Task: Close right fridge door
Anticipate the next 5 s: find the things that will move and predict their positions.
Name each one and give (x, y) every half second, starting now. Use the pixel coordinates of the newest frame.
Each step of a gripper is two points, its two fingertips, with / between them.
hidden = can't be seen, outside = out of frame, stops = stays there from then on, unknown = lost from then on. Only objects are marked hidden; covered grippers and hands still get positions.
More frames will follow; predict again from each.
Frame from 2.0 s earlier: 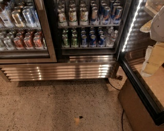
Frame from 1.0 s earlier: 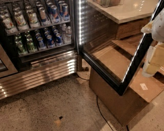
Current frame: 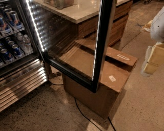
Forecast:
glass fridge door with steel frame: (74, 39) (74, 41) (74, 43) (74, 45) (74, 45) (74, 45) (74, 45) (74, 45) (74, 45) (75, 46) (75, 47)
robot gripper with yellow fingers: (145, 75)/(145, 29) (142, 75)/(141, 31) (140, 76)/(138, 34) (138, 77)/(135, 37) (136, 79)/(132, 41) (133, 73)/(131, 48) (130, 64)/(129, 56) (131, 62)/(129, 59) (131, 63)/(129, 60) (131, 62)/(129, 59) (131, 61)/(128, 59)

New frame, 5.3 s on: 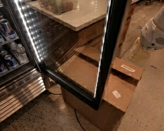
glass fridge door with steel frame: (75, 47) (75, 47) (75, 47) (87, 48) (112, 53) (105, 53) (96, 45) (107, 45) (111, 46) (113, 48) (115, 49)
robot gripper with yellow fingers: (131, 61)/(128, 58) (130, 52)/(127, 50) (128, 52)/(125, 49) (126, 53)/(122, 51) stops

